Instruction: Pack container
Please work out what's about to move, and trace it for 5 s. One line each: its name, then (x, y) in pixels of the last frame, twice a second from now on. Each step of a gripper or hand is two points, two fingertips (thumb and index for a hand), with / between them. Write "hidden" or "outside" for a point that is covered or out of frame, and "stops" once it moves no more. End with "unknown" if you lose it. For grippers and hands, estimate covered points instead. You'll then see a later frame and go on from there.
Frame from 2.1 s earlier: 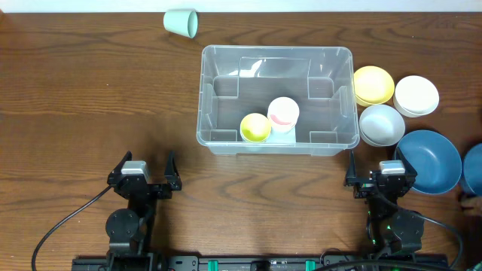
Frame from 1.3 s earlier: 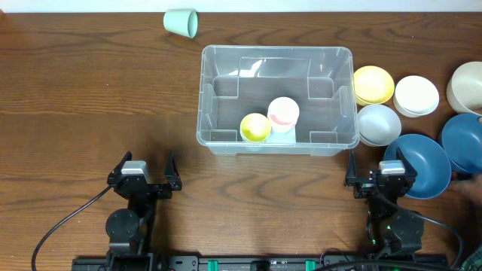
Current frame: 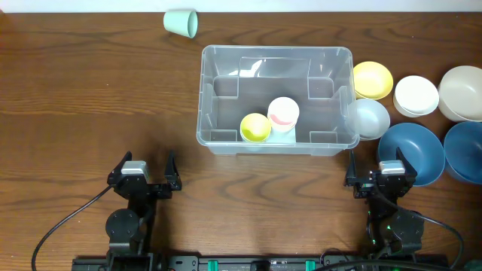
yellow cup: (255, 128) (255, 128) (255, 128) (255, 128) (255, 128) (255, 128) (250, 119) (257, 99) (271, 72) (222, 34) (200, 25)
light blue cup: hidden hidden hidden hidden hidden hidden hidden (258, 114) (282, 108) stops
hand on the right: outside outside outside outside outside (254, 133)/(238, 93) (262, 129)/(251, 104) (275, 108)/(256, 76) (288, 76)/(267, 41) (225, 45)/(228, 14) (194, 40)/(216, 17)

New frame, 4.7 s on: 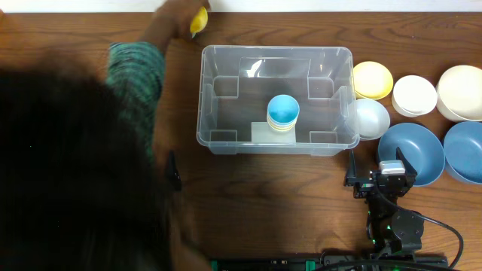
yellow cup: (194, 20) (204, 29) (192, 29) (179, 30) (167, 30) (122, 10) hidden hidden hidden hidden hidden
hand on the right: (188, 39)/(209, 8) (197, 41)/(221, 24) outside outside outside outside outside outside outside outside outside

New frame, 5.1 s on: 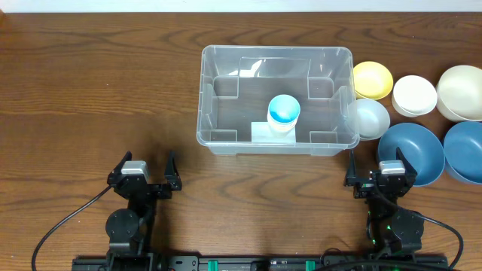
hand on the right: outside outside outside outside outside outside outside outside outside (143, 251)/(167, 245) (209, 101)/(242, 87)

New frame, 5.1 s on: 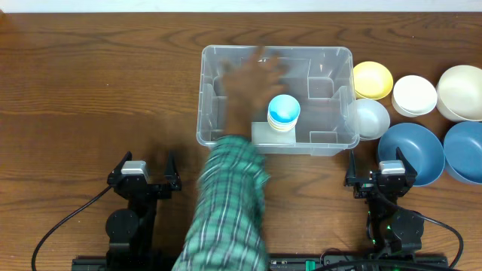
yellow cup: hidden (42, 212) (74, 176) (98, 150) (107, 140) (107, 140) (107, 139) (107, 136) stops
light blue cup: (284, 110) (286, 111) (199, 89) (137, 90) (121, 93) (133, 87) (151, 97) (152, 111) (154, 123) stops
pink cup: (283, 113) (286, 115) (200, 94) (139, 94) (127, 99) (140, 95) (154, 98) stops
yellow cup: (282, 117) (285, 120) (202, 102) (143, 102) (126, 110) stops
cream white cup: (282, 121) (285, 125) (253, 97) (233, 81) (234, 84) (235, 90) (236, 96) hidden hidden hidden (158, 43)
hand on the right: (225, 64)/(261, 47) (295, 126)/(304, 102) (199, 106)/(202, 74) (135, 111)/(127, 73) (122, 112)/(108, 74) (133, 106)/(118, 66) (150, 113)/(138, 72) (154, 102)/(147, 71) (174, 101)/(175, 78) (233, 113)/(243, 96) (173, 56)/(169, 34)
hand on the left: outside (59, 213)/(17, 202) (89, 183)/(52, 166) (113, 163)/(79, 140) (113, 164)/(83, 145) (110, 175)/(93, 154) (111, 176)/(99, 155) (113, 174)/(105, 154) (111, 180)/(104, 160) (96, 215)/(81, 191) outside

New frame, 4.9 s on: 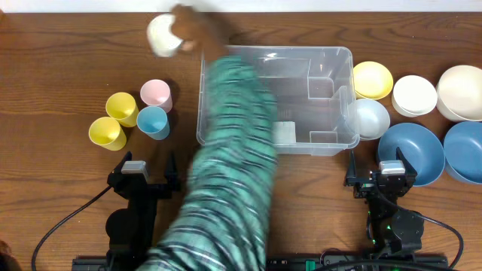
cream white cup: (166, 35) (126, 77) stops
hand on the right: (183, 49)/(173, 27) (133, 84)/(154, 63) outside outside outside outside outside outside outside outside outside

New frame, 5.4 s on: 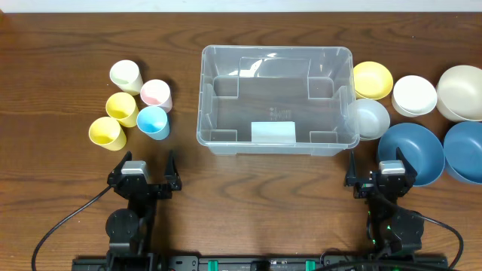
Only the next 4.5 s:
robot's right gripper: (351, 151)/(395, 149) (351, 151)/(395, 149) (351, 151)/(395, 149) (350, 148)/(395, 145) (350, 143)/(396, 137) (348, 120)/(392, 112) (397, 124)/(433, 141) (405, 149)/(428, 181) (419, 155)/(433, 191) (412, 172)/(418, 193)

